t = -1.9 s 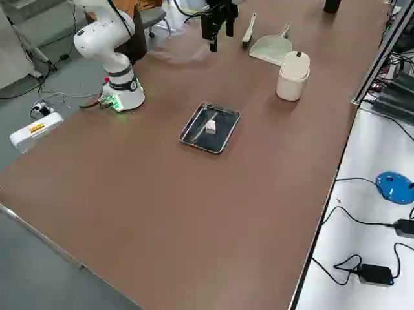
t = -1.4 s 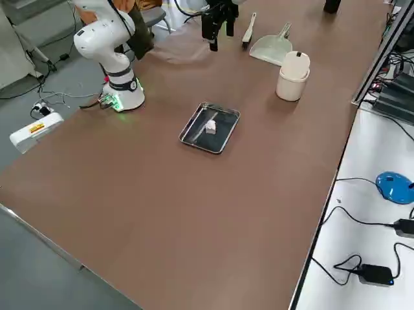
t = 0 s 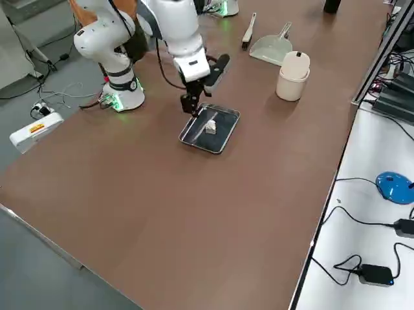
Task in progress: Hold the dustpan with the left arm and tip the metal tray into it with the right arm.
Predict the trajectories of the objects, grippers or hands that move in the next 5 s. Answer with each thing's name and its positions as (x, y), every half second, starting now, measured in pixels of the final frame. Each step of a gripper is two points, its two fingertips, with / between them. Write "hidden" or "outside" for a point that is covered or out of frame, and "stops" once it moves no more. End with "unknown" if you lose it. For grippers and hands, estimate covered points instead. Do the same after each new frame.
crumpled white paper ball: (211, 127) hidden hidden hidden hidden (211, 127) (211, 127) (211, 127) (210, 127) (212, 124) (214, 119)
robot's left gripper: outside outside (304, 12)/(290, 9) (298, 27)/(284, 24) (293, 30)/(279, 26) (292, 30)/(279, 27) (290, 31)/(280, 28) (288, 32)/(280, 29) stops
robot's right gripper: (196, 116)/(208, 97) (199, 142)/(208, 122) (195, 154)/(204, 135) (196, 157)/(204, 139) (200, 157)/(207, 141) (200, 156)/(206, 144) (201, 154)/(204, 148) (202, 153)/(204, 149) (203, 151)/(204, 150) (203, 150)/(203, 149) (205, 144)/(205, 143)

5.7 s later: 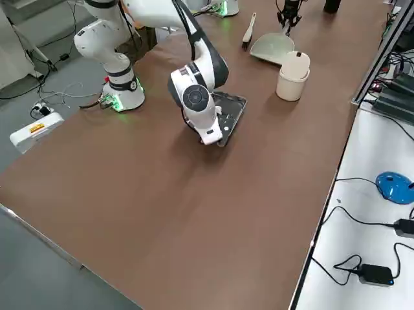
metal tray: (216, 118) (221, 104) (228, 87) (235, 70) (238, 59) (241, 53) (241, 49) (240, 45) (244, 42) (247, 43) (250, 40)
crumpled white paper ball: (217, 112) hidden hidden (254, 63) (255, 61) (258, 58) hidden hidden hidden hidden hidden
pale green dustpan: (273, 46) (262, 47) (255, 55) (249, 66) (246, 69) stops
robot's left gripper: (288, 29)/(283, 28) (278, 29)/(273, 27) (267, 41)/(262, 39) (260, 51)/(255, 48) stops
robot's right gripper: (210, 134)/(210, 133) (214, 123)/(214, 122) (223, 96)/(223, 95) (229, 76)/(230, 76) (231, 68)/(232, 68) (236, 52)/(237, 51) (235, 45)/(235, 45) (238, 32)/(238, 32) (241, 25)/(242, 25) (246, 22)/(246, 22) (248, 15)/(248, 16)

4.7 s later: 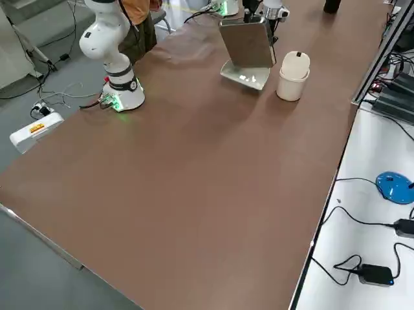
metal tray: (248, 43) (252, 38) (253, 38) (254, 39) (257, 32) (257, 29) (244, 47) (231, 65) (220, 82) (215, 98) (209, 112)
crumpled white paper ball: hidden hidden hidden (245, 66) (246, 64) (248, 60) (255, 51) (262, 41) (270, 32) (279, 22) (288, 22)
pale green dustpan: (247, 69) (247, 69) (247, 69) (247, 69) (248, 67) (250, 64) (258, 54) (265, 44) (272, 34) (283, 24) (291, 25)
robot's left gripper: (263, 51)/(257, 49) (263, 51)/(257, 49) (262, 51)/(257, 49) (263, 51)/(258, 49) (264, 50)/(259, 49) (265, 45)/(260, 43) (269, 36)/(263, 34) (279, 25)/(273, 23) (288, 18)/(282, 16) (299, 6)/(293, 4) (308, 7)/(302, 5)
robot's right gripper: (246, 20)/(246, 21) (250, 13)/(250, 14) (252, 10)/(252, 10) (255, 14)/(255, 15) (257, 14)/(258, 14) (258, 11)/(259, 11) (243, 22)/(244, 21) (221, 63)/(221, 62) (208, 102)/(208, 101) (204, 118)/(204, 117) (199, 134)/(199, 133)

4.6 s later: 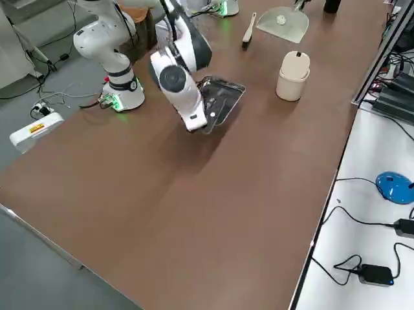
metal tray: (214, 101) (208, 115) (209, 118) (210, 121) stops
crumpled white paper ball: (281, 20) (290, 22) (294, 23) (299, 24) (303, 25) (317, 29) (324, 32) (319, 36) (315, 39) (313, 41) (312, 43)
pale green dustpan: (285, 22) (293, 25) (299, 26) (304, 26) (310, 26) (327, 27) (335, 29) (331, 32) stops
robot's left gripper: (301, 4)/(295, 3) (309, 7)/(304, 5) (302, 14)/(297, 12) (310, 10)/(305, 8) (320, 7)/(313, 5) (331, 8)/(324, 8) (341, 7)/(333, 8) (333, 9)/(326, 11) (332, 10)/(325, 11) (335, 7)/(328, 9) (334, 6)/(327, 9)
robot's right gripper: (203, 121)/(203, 120) (198, 135)/(199, 134) (200, 139)/(200, 139) (200, 143)/(200, 142) (200, 145)/(202, 140) (202, 147)/(209, 132) (205, 132)/(215, 112) (210, 96)/(222, 78) (226, 57)/(237, 43) (224, 58)/(235, 44) (222, 58)/(234, 43)

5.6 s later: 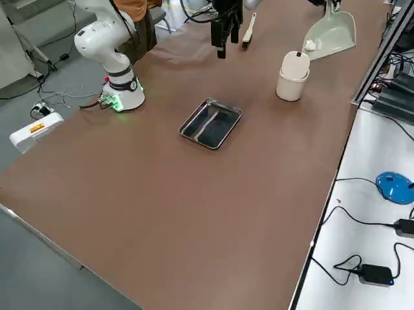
crumpled white paper ball: (310, 45) (308, 48) (306, 51) (303, 53) (303, 53) (304, 52) (304, 52) (304, 52) hidden hidden hidden
pale green dustpan: (331, 33) (329, 34) (327, 34) (323, 35) (324, 35) (324, 34) (324, 34) (323, 34) (321, 36) (320, 34) (320, 30)

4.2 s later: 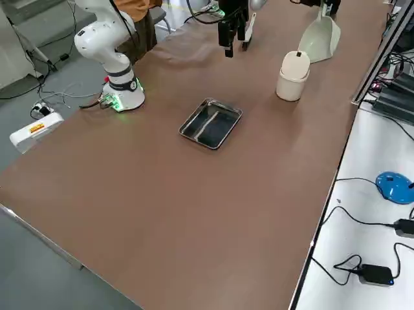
pale green dustpan: (320, 37) (320, 33) (323, 28) (339, 17) (319, 23) (304, 29) (289, 36) (275, 42) stops
robot's left gripper: (329, 2)/(324, 5) (329, 2)/(324, 5) outside outside outside (304, 18)/(299, 18) (293, 23)/(288, 23) (287, 23)/(282, 23) (289, 23)/(284, 23) stops

